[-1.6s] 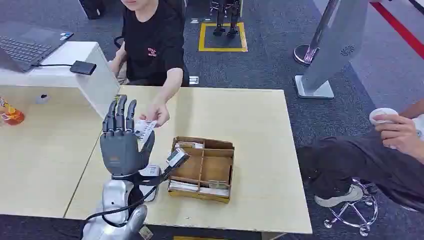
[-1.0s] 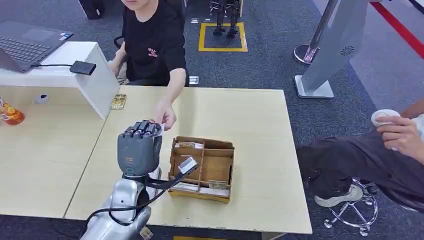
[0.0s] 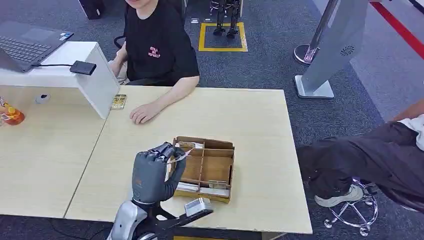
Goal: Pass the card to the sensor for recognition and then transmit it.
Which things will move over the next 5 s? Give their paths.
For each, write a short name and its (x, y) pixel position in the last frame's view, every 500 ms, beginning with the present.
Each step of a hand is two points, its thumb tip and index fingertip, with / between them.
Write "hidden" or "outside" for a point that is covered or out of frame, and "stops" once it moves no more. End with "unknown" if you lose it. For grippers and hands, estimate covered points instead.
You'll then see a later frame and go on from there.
white ID card: (180, 157) (173, 164) (167, 171) (161, 171) (156, 166) (156, 163) (162, 165) (148, 166) (141, 167) (143, 170) (147, 173)
white handheld controller: hidden hidden (413, 150) (411, 150) (406, 149) (400, 154) (393, 167) (395, 178) (398, 180) stops
robot hand: (183, 158)/(180, 152) (178, 165)/(175, 159) (174, 172)/(171, 166) (169, 172)/(167, 166) (164, 167)/(162, 160) (163, 165)/(161, 158) (167, 168)/(167, 161) (154, 168)/(155, 160) (148, 168)/(150, 160) (150, 171)/(152, 163) (153, 174)/(155, 167)
human hand on the right: outside outside (414, 141)/(400, 146) (411, 140)/(398, 145) (407, 140)/(393, 145) (402, 145)/(388, 150) (395, 159)/(382, 164) (398, 170)/(385, 175) stops

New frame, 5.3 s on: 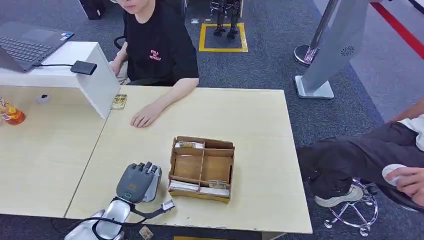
white ID card: (147, 174) (149, 174) (150, 174) (151, 173) (147, 170) (142, 160) (146, 148) (156, 141) (152, 119) (153, 105) (159, 100)
white handheld controller: (398, 179) (401, 178) (403, 177) (405, 176) (406, 171) (408, 161) (416, 148) (410, 118) (374, 98) (350, 88) (344, 95)
robot hand: (153, 175)/(156, 168) (156, 177)/(158, 170) (156, 176)/(158, 169) (155, 174)/(157, 167) (151, 172)/(153, 164) (146, 161)/(148, 154) (148, 151)/(149, 143) (161, 141)/(159, 134) (163, 120)/(159, 113) (163, 106)/(160, 99) (162, 101)/(159, 95)
middle human hand: (145, 123)/(136, 127) (145, 123)/(136, 127) (145, 123)/(136, 127) (146, 123)/(136, 127) (146, 123)/(136, 127) (145, 123)/(136, 127) (145, 123)/(136, 127) (146, 123)/(136, 127) (146, 123)/(136, 127) (146, 120)/(136, 123) (161, 99)/(156, 104)
human hand on the right: (400, 169)/(386, 177) (402, 169)/(388, 177) (404, 166)/(391, 174) (406, 165)/(393, 174) (408, 161)/(395, 170) (412, 151)/(399, 158) (418, 139)/(407, 144) (408, 108)/(394, 112) (372, 89)/(359, 93) (350, 80)/(337, 84) (344, 88)/(331, 91)

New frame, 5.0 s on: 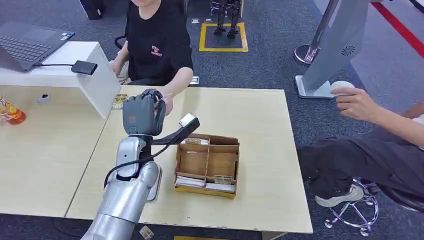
white ID card: (159, 100) (156, 104) (153, 97) (131, 103) (129, 102) (129, 101) (129, 101) (129, 104) stops
white handheld controller: (344, 95) (350, 106) (422, 106) hidden hidden hidden hidden (411, 116) (405, 112) stops
robot hand: (162, 101)/(159, 95) (162, 107)/(158, 100) (161, 124)/(156, 95) (154, 147)/(147, 133) (180, 162)/(178, 151) (200, 174)/(205, 158) (205, 175)/(215, 152) (201, 161)/(210, 150) (199, 151)/(208, 141) (195, 144)/(205, 133) (190, 140)/(201, 127)
middle human hand: (161, 99)/(156, 104) (159, 103)/(156, 108) (154, 93)/(152, 100) (135, 97)/(134, 103) (129, 99)/(127, 105) (127, 100)/(126, 105) (130, 101)/(129, 105) (128, 103)/(128, 107) (128, 101)/(129, 106) (127, 99)/(127, 104) (123, 98)/(120, 107)
human hand on the right: (344, 88)/(331, 91) (348, 97)/(333, 99) (417, 100)/(407, 99) outside outside outside (418, 106)/(409, 112) (409, 104)/(395, 110) (402, 101)/(389, 107) (398, 100)/(384, 107) (398, 102)/(384, 109)

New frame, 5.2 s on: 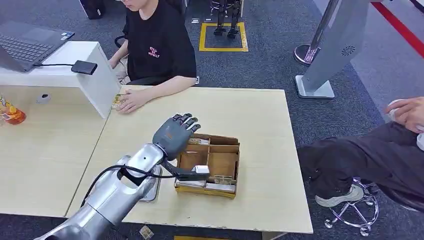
white handheld controller: (403, 113) (405, 114) (410, 108) (419, 98) (423, 100) (423, 104) (422, 106) (421, 108) stops
robot hand: (188, 140)/(199, 127) (187, 138)/(194, 127) (186, 136)/(196, 119) (185, 133)/(200, 106) (188, 133)/(207, 104) (190, 137)/(209, 111) (189, 141)/(207, 117) (187, 144)/(205, 121) (185, 146)/(202, 125) (184, 146)/(199, 127) (182, 147)/(195, 131)
human hand on the right: (399, 102)/(386, 110) (402, 103)/(388, 111) (408, 97)/(396, 105) (419, 87)/(408, 94) (423, 90)/(416, 96) (422, 95)/(412, 102) (420, 97)/(408, 105) (418, 99)/(407, 108) (419, 100)/(407, 109) (421, 101)/(411, 110) (423, 102)/(413, 110)

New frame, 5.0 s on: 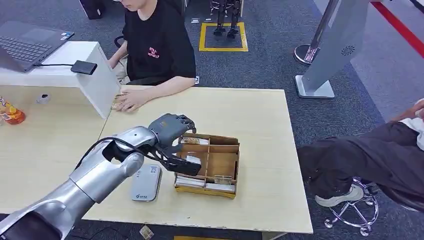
yellow printed card: (191, 141) (191, 141) (191, 141) (191, 141) (191, 141) (191, 141) (191, 141) (189, 144) (192, 143) (199, 132) (186, 116)
robot hand: (182, 147)/(195, 131) (184, 148)/(196, 133) (186, 150)/(197, 134) (187, 151)/(199, 135) (189, 152)/(199, 136) (188, 151)/(199, 136) (187, 150)/(198, 136) (187, 146)/(195, 137) (190, 145)/(198, 136) (196, 133)/(203, 124) (181, 117)/(186, 109)
human hand on the right: (423, 102)/(413, 110) (422, 102)/(413, 110) (422, 101)/(412, 109) (421, 101)/(411, 109) (419, 101)/(408, 109) (417, 102)/(404, 110) (415, 104)/(402, 112) (417, 105)/(405, 113) outside outside outside

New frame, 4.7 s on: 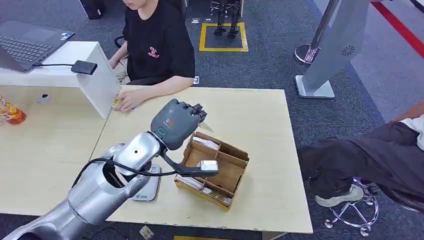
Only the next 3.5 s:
yellow printed card: (203, 125) (175, 109) (148, 93) (125, 82) (121, 90) (118, 98) (117, 101) (119, 101)
robot hand: (198, 126)/(205, 117) (170, 112)/(174, 103) (142, 98)/(143, 90) (118, 88)/(118, 81) (114, 94)/(113, 89) (118, 113)/(103, 82) (111, 143)/(107, 91) (93, 173)/(123, 118)
middle human hand: (118, 97)/(115, 108) (121, 96)/(118, 106) (123, 95)/(121, 103) (125, 94)/(123, 101) (123, 91)/(121, 96) (124, 93)/(122, 99) (120, 96)/(121, 102) (113, 97)/(117, 102)

